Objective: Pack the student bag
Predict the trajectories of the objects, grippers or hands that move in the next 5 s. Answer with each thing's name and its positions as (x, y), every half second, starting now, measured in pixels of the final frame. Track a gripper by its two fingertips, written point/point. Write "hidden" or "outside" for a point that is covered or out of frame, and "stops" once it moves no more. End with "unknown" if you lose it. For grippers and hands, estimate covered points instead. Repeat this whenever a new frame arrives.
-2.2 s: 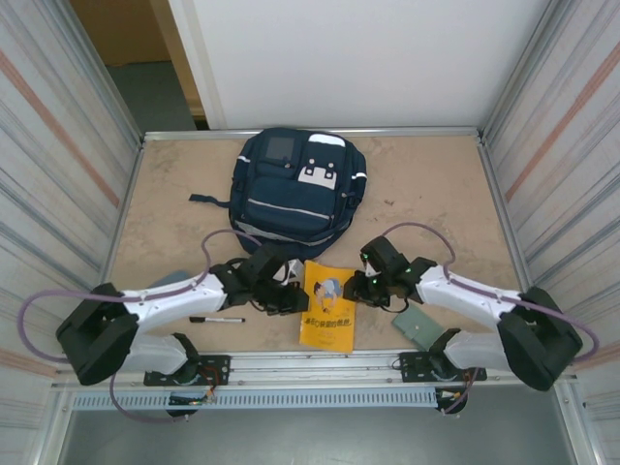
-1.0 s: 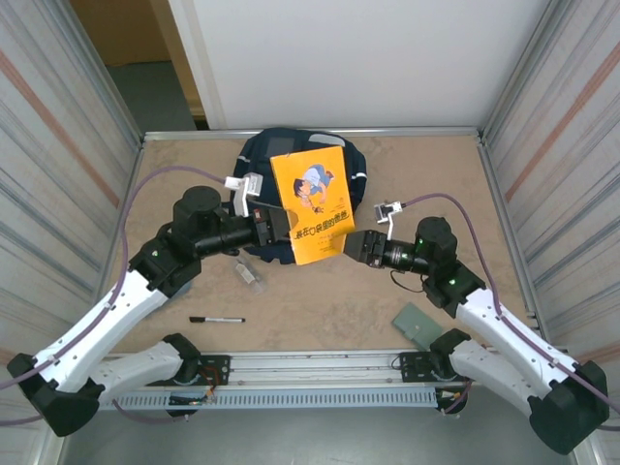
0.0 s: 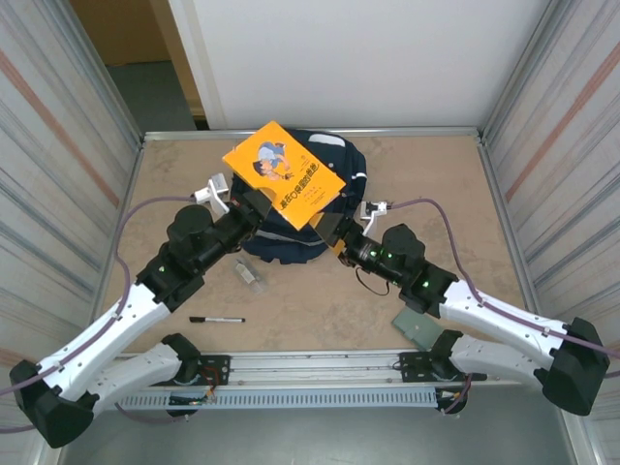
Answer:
yellow picture book: (284, 174) (284, 187) (290, 189) (295, 196) (294, 203) (332, 204) (370, 204) (379, 213) (379, 223) (390, 231) (390, 234)
navy blue backpack: (295, 193) (295, 193) (295, 193) (295, 193) (295, 193) (295, 193) (295, 193) (303, 191) (315, 189) (326, 184) (334, 181)
robot's left gripper: (273, 197)/(274, 195) (276, 207)/(277, 205) (280, 207)/(281, 205) (284, 214)/(285, 212) (279, 224)/(280, 216) (242, 224)/(259, 214) (247, 213)/(268, 209) (251, 213)/(266, 206) (284, 211)/(285, 210) (304, 180)/(305, 179) (312, 163)/(312, 162)
robot's right gripper: (313, 218)/(323, 232) (307, 203)/(314, 226) (311, 206)/(318, 234) (316, 200)/(318, 209) (317, 207)/(318, 209) (344, 204)/(346, 206) (391, 208)/(393, 210) (396, 218)/(398, 220) (397, 223)/(398, 226) (411, 233)/(412, 236) (415, 236)/(416, 239)

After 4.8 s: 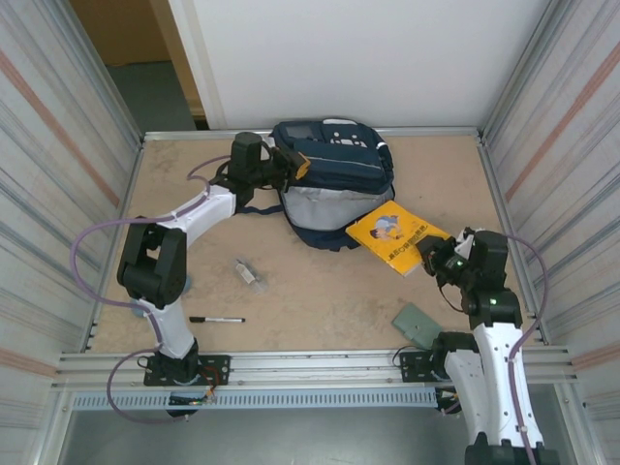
yellow picture book: (398, 236) (377, 232) (369, 210) (359, 202) hidden hidden hidden hidden hidden hidden hidden
navy blue backpack: (332, 181) (336, 181) (349, 189) (353, 192) (335, 186) (321, 185) (323, 190) (323, 193) (330, 197) (334, 201) (330, 198)
robot's left gripper: (309, 164)/(309, 163) (317, 163)/(317, 162) (335, 166)/(336, 165) (343, 180)/(343, 179) (341, 182)/(341, 181) (334, 180)/(334, 179) (326, 172)/(326, 171) (322, 176)/(322, 175) (310, 180)/(310, 179) (310, 184)/(310, 183) (303, 176)/(303, 176)
robot's right gripper: (417, 241)/(417, 244) (396, 236)/(397, 239) (387, 207)/(388, 209) (383, 201)/(383, 204) (364, 182)/(364, 185) (348, 178)/(348, 181) (335, 169)/(336, 171) (334, 171)/(335, 181) (349, 177)/(352, 192) (363, 204)/(370, 217) (372, 214)/(385, 222)

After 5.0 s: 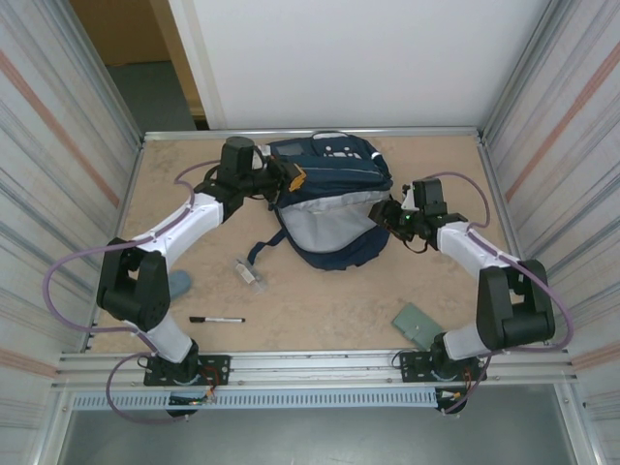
navy blue backpack: (330, 198) (327, 198) (323, 198) (322, 198) (320, 198) (324, 193) (328, 195) (337, 199) (340, 196) stops
robot's left gripper: (303, 176)/(303, 176) (303, 209)/(307, 204) (243, 207)/(251, 197) (251, 203)/(261, 193) (266, 198)/(266, 198) (278, 216)/(279, 216) (288, 224)/(288, 224) (294, 235)/(295, 233) (287, 229)/(291, 224) (283, 227)/(290, 220) (291, 224)/(291, 224)
robot's right gripper: (372, 214)/(385, 222) (378, 214)/(395, 220) (355, 233)/(374, 235) (335, 236)/(355, 237) (336, 240)/(356, 242) (380, 207)/(399, 213) (343, 228)/(361, 227) (303, 250)/(312, 249) (314, 236)/(323, 235) (309, 238)/(318, 237) (318, 234)/(328, 232)

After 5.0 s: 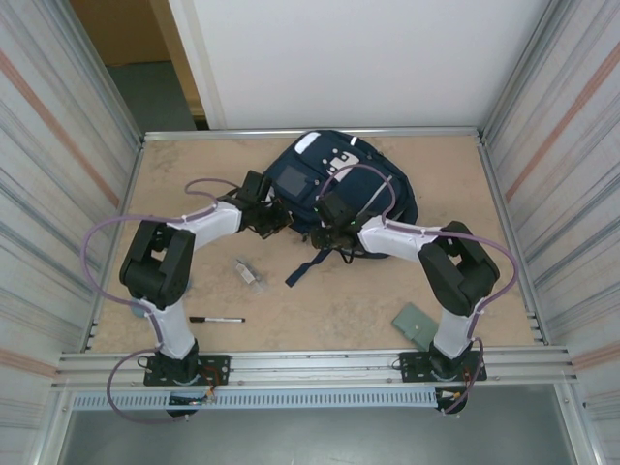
navy blue backpack: (342, 193) (346, 193) (347, 195) (348, 197) (349, 197) (348, 197) (345, 199) (341, 194) (326, 198) stops
robot's left gripper: (290, 224)/(290, 224) (303, 226)/(303, 226) (307, 226)/(308, 226) (308, 227)/(309, 227) (310, 226)/(310, 226) (308, 227)/(308, 227) (296, 227)/(297, 227) (281, 206)/(285, 203) (278, 244)/(290, 235) stops
robot's right gripper: (318, 234)/(327, 232) (323, 237)/(335, 235) (312, 244)/(328, 242) (321, 236)/(334, 234) (336, 236)/(337, 236) (357, 241)/(358, 241) (388, 255)/(388, 255) (357, 260)/(357, 260) (309, 258)/(310, 258) (310, 265)/(310, 265) (318, 268)/(318, 268)

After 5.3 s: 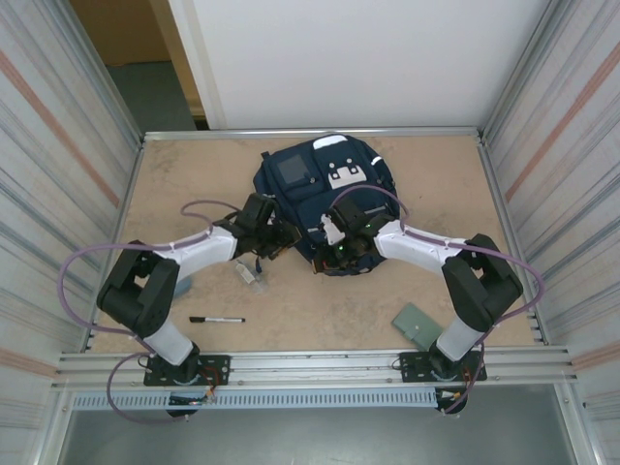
navy blue backpack: (327, 201) (325, 199) (323, 198) (322, 200) (321, 202) (321, 204) (323, 202) (323, 195) (327, 189) (330, 184) (332, 181)
robot's left gripper: (287, 248)/(298, 240) (297, 250)/(297, 250) (282, 235)/(282, 235) (258, 213)/(266, 207) (272, 250)/(285, 243) (283, 254)/(291, 248) (286, 243)/(286, 242) (267, 219)/(268, 219) (274, 217)/(280, 209) (294, 233)/(303, 225) (303, 220)/(312, 214)
robot's right gripper: (316, 269)/(316, 269) (315, 271)/(315, 271) (346, 266)/(346, 266) (341, 267)/(341, 267) (320, 263)/(320, 263) (312, 268)/(312, 268) (343, 262)/(343, 262) (363, 258)/(363, 258) (341, 259)/(352, 257) (338, 246)/(355, 243) (330, 242)/(344, 238)

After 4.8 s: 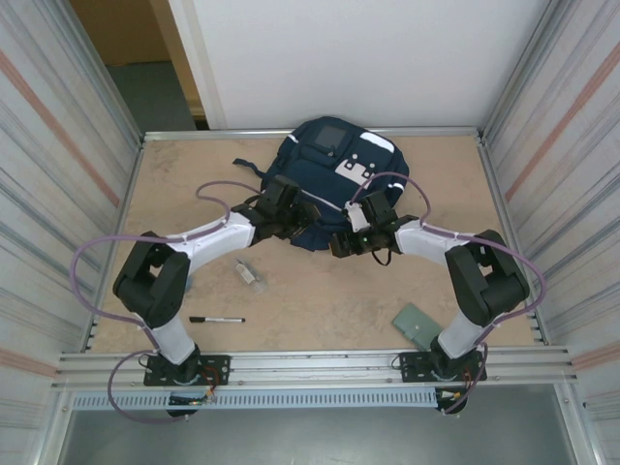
navy blue backpack: (332, 181) (332, 181) (332, 181) (330, 180) (328, 178) (327, 177) (330, 178) (331, 181) (331, 187) (330, 192) (326, 194)
robot's left gripper: (305, 224)/(315, 217) (302, 220)/(310, 216) (301, 225)/(310, 220) (297, 231)/(306, 225) (286, 230)/(296, 224) (287, 225)/(290, 223) (284, 224)/(284, 223) (275, 226)/(289, 214) (284, 233)/(293, 227) (291, 226)/(291, 226) (284, 224)/(284, 224)
robot's right gripper: (334, 246)/(351, 242) (331, 242)/(337, 239) (330, 240)/(330, 240) (323, 243)/(333, 240) (319, 242)/(324, 240) (315, 239)/(321, 237) (323, 236)/(324, 235) (322, 240)/(322, 240) (316, 251)/(316, 251) (336, 245)/(336, 245) (332, 240)/(333, 240)

